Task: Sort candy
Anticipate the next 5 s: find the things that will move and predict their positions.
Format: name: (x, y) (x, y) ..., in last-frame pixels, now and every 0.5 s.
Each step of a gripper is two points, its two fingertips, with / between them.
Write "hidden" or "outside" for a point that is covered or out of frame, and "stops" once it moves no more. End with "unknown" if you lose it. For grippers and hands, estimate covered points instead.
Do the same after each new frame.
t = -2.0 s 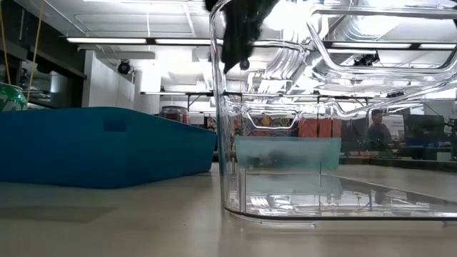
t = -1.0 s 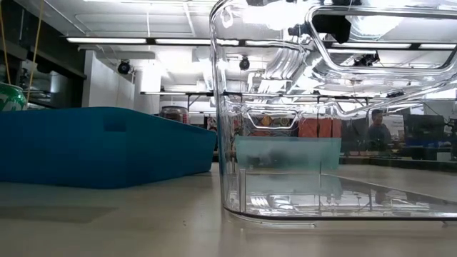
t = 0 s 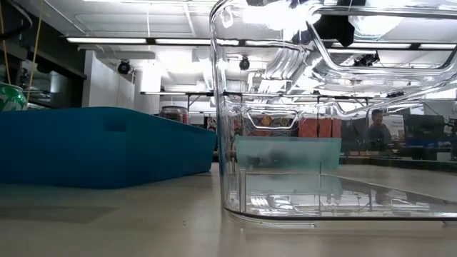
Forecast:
robot's left gripper: outside outside outside outside (144, 28)/(144, 28) (137, 131)/(137, 131) (133, 140)/(131, 140) (188, 25)/(187, 7) outside stops
robot's right gripper: (291, 14)/(296, 39) (292, 17)/(297, 41) (295, 21)/(300, 45) (296, 23)/(301, 47) (297, 24)/(303, 48) (297, 26)/(303, 49) (297, 26)/(303, 49) (307, 10)/(310, 40) outside outside outside

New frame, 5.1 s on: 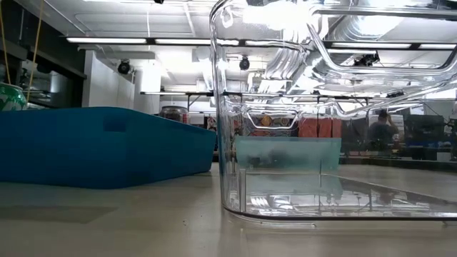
green wrapped candy: hidden hidden hidden (279, 88) (281, 122) (283, 165) stops
robot's right gripper: outside outside outside (274, 51)/(274, 51) (290, 159)/(289, 158) (295, 159)/(286, 159) (304, 62)/(292, 74) (306, 2)/(304, 14) (313, 18)/(312, 24) (310, 24)/(310, 30) (310, 24)/(310, 30)

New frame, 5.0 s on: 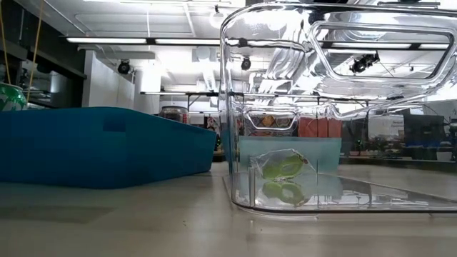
clear plastic bin: (343, 110) (343, 110) (343, 110) (343, 110) (340, 111) (331, 115) stops
green wrapped candy: (281, 165) (281, 165) (281, 165) (281, 165) (279, 165) (272, 165) stops
teal wrapped candy: hidden hidden hidden hidden (316, 118) (309, 151) (311, 159) (313, 168) stops
robot's left gripper: outside outside outside (303, 5)/(303, 5) (322, 92)/(322, 92) (311, 129)/(312, 128) (295, 88)/(307, 70) outside outside outside outside
robot's right gripper: (310, 24)/(310, 30) (310, 23)/(310, 30) (330, 17)/(327, 27) outside/(342, 10) (340, 0)/(341, 11) (338, 0)/(340, 11) (338, 0)/(340, 11) outside/(340, 11) outside/(392, 10) outside outside

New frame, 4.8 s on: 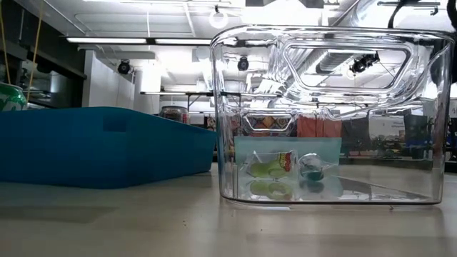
green wrapped candy: hidden hidden hidden hidden hidden hidden (270, 44) (269, 89) (268, 145) (267, 168) (267, 168)
robot's right gripper: outside outside outside outside outside outside (267, 3)/(267, 3) (267, 132)/(266, 132) (275, 144)/(268, 144) (299, 30)/(295, 42) (409, 21)/(397, 39)

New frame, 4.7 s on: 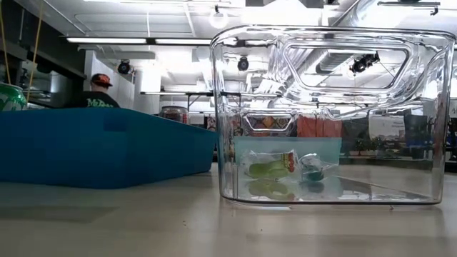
green wrapped candy: hidden hidden hidden hidden hidden hidden hidden hidden (287, 50) (310, 89) (325, 157)
robot's left gripper: outside outside outside outside outside outside outside outside (300, 2)/(300, 2) (308, 48)/(311, 44) outside
robot's right gripper: outside/(324, 6) (427, 34)/(413, 56) (420, 21)/(407, 48) (401, 23)/(394, 48) (400, 23)/(394, 48) (400, 24)/(394, 49) (398, 31)/(393, 53) stops

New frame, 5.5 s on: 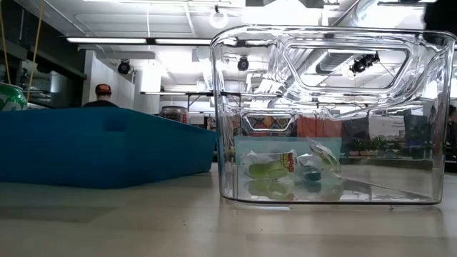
robot's right gripper: (423, 13)/(415, 46) outside outside (416, 40)/(416, 41) (437, 72)/(436, 75) outside outside (434, 112)/(434, 112) (316, 11)/(316, 11) (259, 25)/(259, 25) (263, 139)/(263, 139)

